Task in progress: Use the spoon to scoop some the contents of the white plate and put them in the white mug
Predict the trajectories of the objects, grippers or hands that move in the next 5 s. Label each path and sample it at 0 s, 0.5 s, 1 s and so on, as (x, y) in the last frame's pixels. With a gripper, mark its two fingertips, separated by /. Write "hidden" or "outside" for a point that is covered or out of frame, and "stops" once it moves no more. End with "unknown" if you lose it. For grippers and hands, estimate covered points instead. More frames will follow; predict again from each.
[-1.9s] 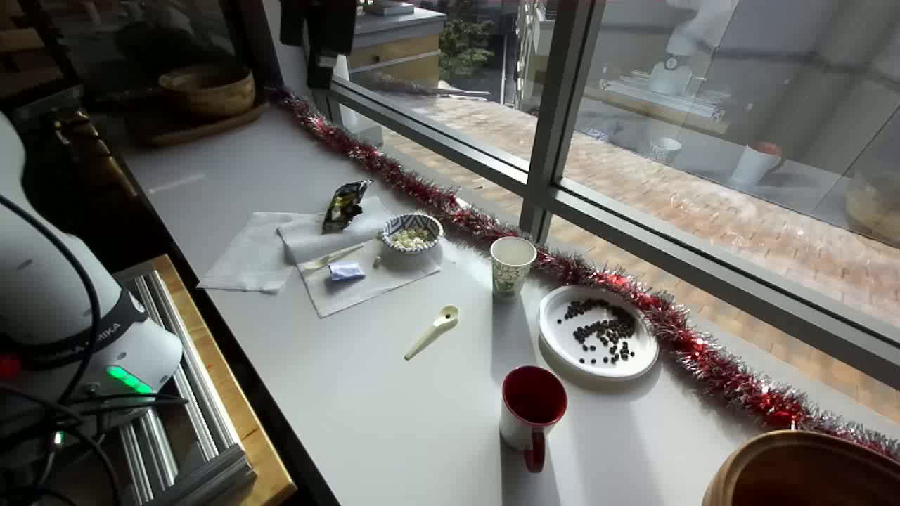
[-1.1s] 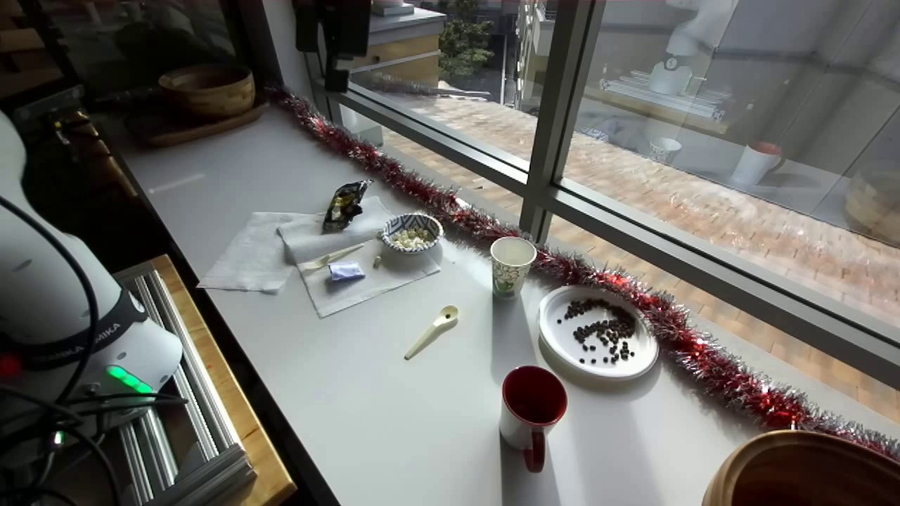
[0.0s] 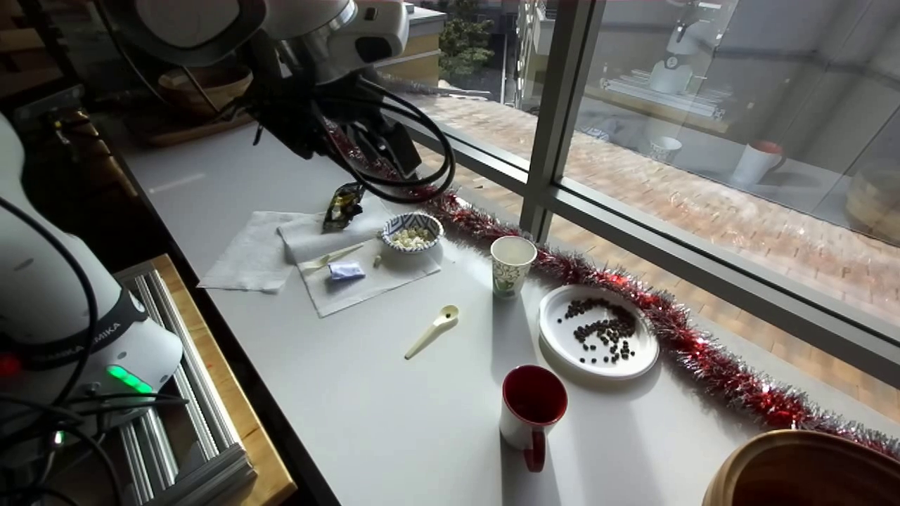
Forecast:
gripper: (412, 186)/(377, 162) (435, 234)/(399, 209) (427, 259)/(392, 236) (425, 282)/(392, 256) (425, 282)/(392, 257) (416, 297)/(382, 274) (416, 301)/(382, 279) (426, 320)/(392, 297) (430, 356)/(399, 330) (438, 351)/(407, 326) (446, 345)/(417, 322)

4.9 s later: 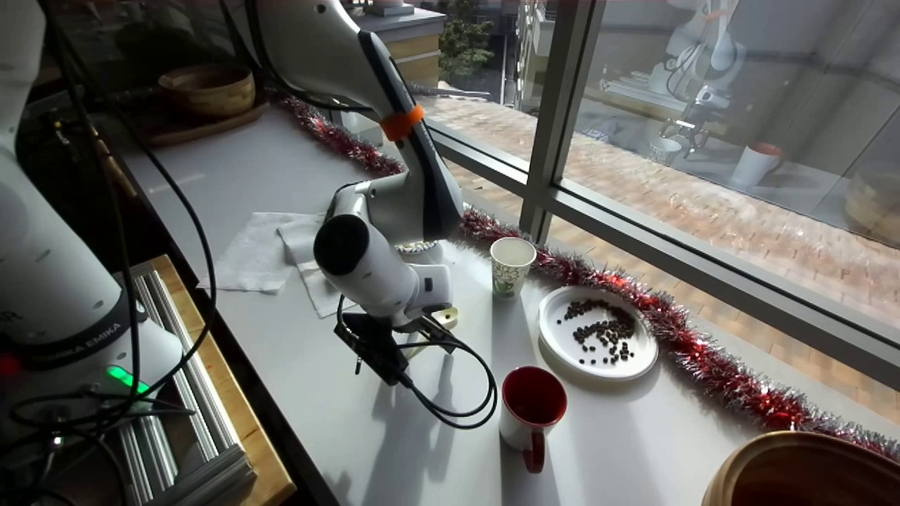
cream plastic spoon: (433, 330) (433, 330) (435, 330) (444, 336) (451, 354) (473, 344) (495, 333) (515, 324) (535, 314) (547, 310) (549, 312)
gripper: (447, 346)/(415, 321) (443, 335)/(426, 324) (438, 330)/(432, 326) (450, 338)/(444, 333) (449, 364)/(444, 359) (461, 356)/(455, 351) (493, 341)/(487, 336) (518, 328)/(512, 323) (543, 317)/(537, 311) (544, 318)/(539, 312) (544, 325)/(538, 320)

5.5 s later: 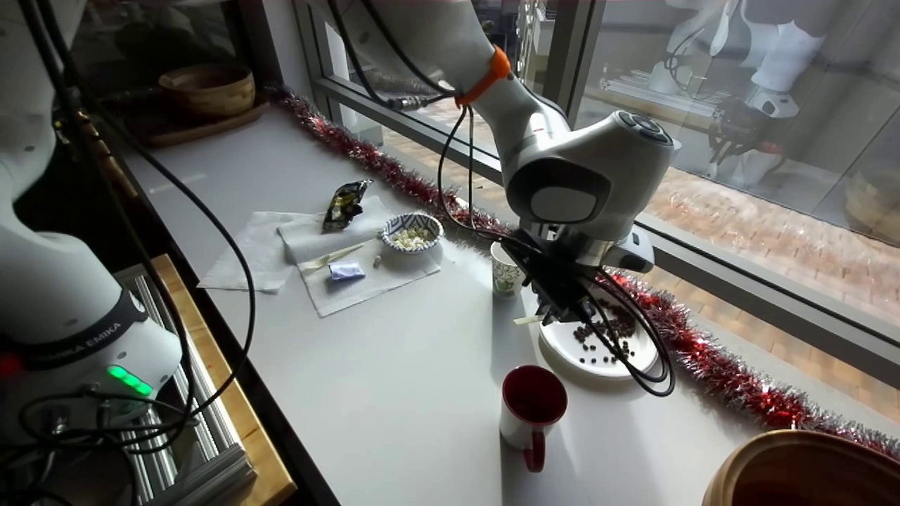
cream plastic spoon: (551, 313) (564, 314) (576, 315) (582, 316) (585, 319) (588, 324) (593, 332) (602, 344) (611, 357) (619, 369) (631, 365)
white plate with coffee beans: (598, 333) (598, 333) (598, 333) (598, 333) (598, 333) (599, 334) (604, 341) (614, 352) (621, 363) (629, 374) (630, 374)
gripper: (546, 325)/(541, 319) (556, 318)/(553, 311) (574, 310)/(572, 303) (578, 313)/(577, 306) (578, 320)/(577, 313) (587, 330)/(586, 323) (593, 340)/(593, 333) (605, 351)/(605, 344) (618, 367)/(617, 360) (624, 380)/(624, 373) (642, 375)/(641, 368)

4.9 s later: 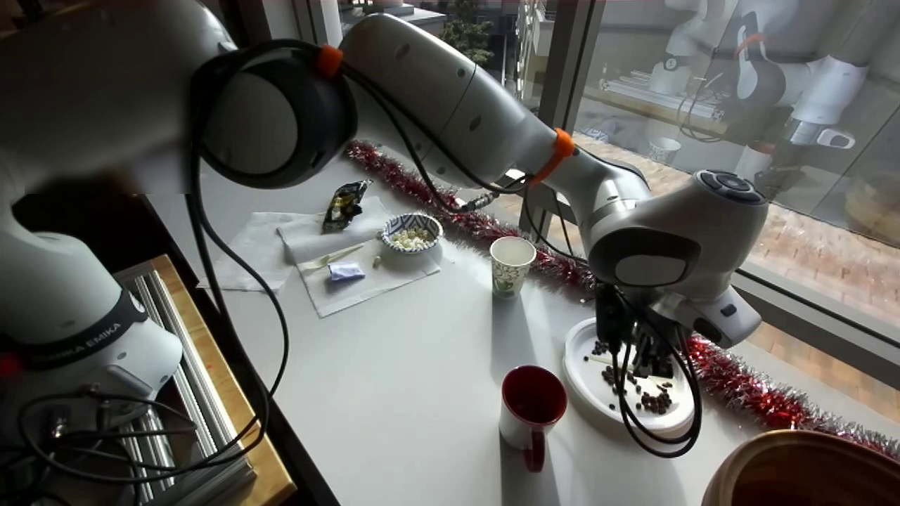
cream plastic spoon: (629, 367) (645, 357) (630, 349) (576, 352) (521, 356) (484, 361) (480, 367) (482, 375) (495, 387) (508, 379) (515, 378)
gripper: (638, 378)/(637, 371) (651, 363)/(650, 356) (635, 355)/(633, 348) (595, 339)/(593, 333) (536, 347)/(536, 339) (478, 381)/(481, 372) (476, 381)/(479, 372) (487, 382)/(488, 375) (500, 392)/(500, 385) (514, 382)/(513, 376) (525, 377)/(523, 372)

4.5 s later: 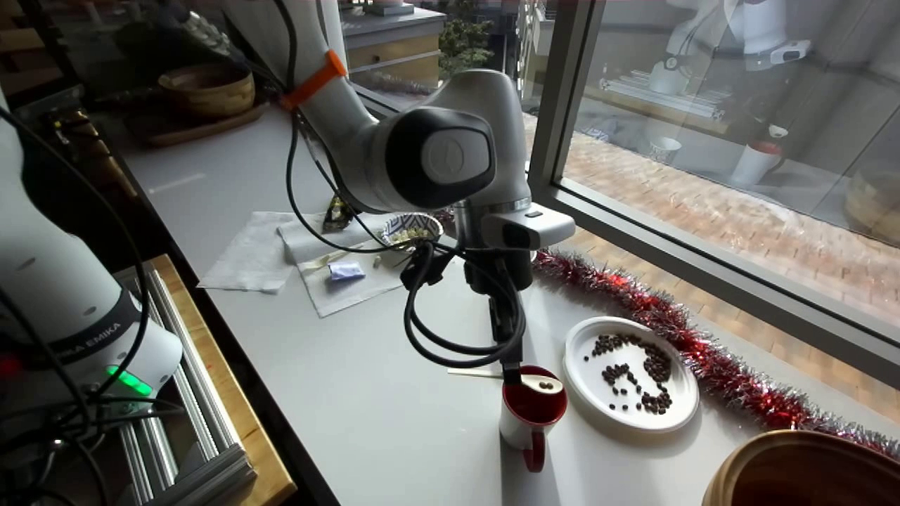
cream plastic spoon: (509, 378) (516, 378) (522, 378) (520, 376) (519, 374) (523, 371) (525, 362) (508, 329) (477, 298) (445, 256) (449, 245)
gripper: (515, 381)/(514, 376) (525, 377)/(523, 372) (532, 376)/(528, 374) (526, 376)/(522, 375) (527, 371)/(522, 371) (528, 371)/(524, 371) (540, 358)/(535, 357) (517, 330)/(514, 326) (484, 303)/(481, 297) (449, 248)/(446, 243) (459, 246)/(455, 242)

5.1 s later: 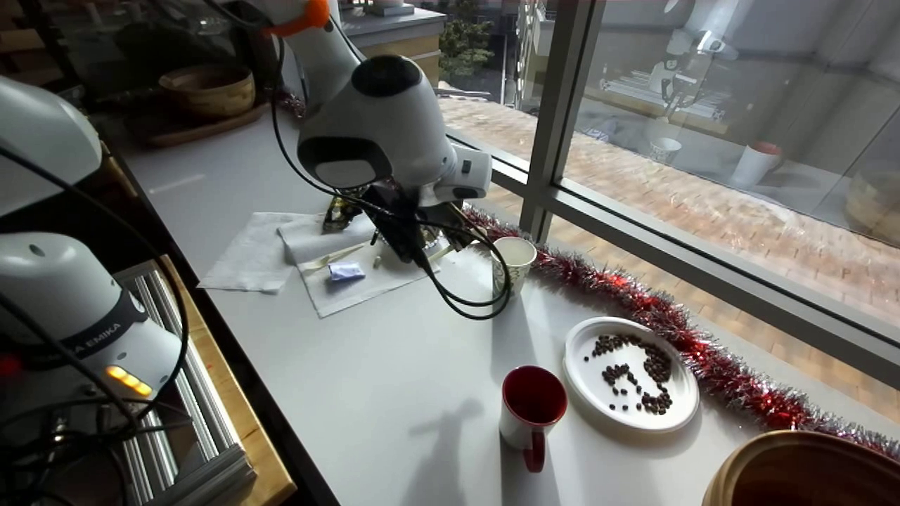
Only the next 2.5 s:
cream plastic spoon: (450, 247) (433, 255) (413, 264) (401, 279) (395, 292) (395, 292)
gripper: (460, 248)/(456, 243) (441, 258)/(436, 254) (422, 265)/(417, 262) (405, 281)/(401, 277) (408, 289)/(397, 281) (424, 259)/(396, 241)

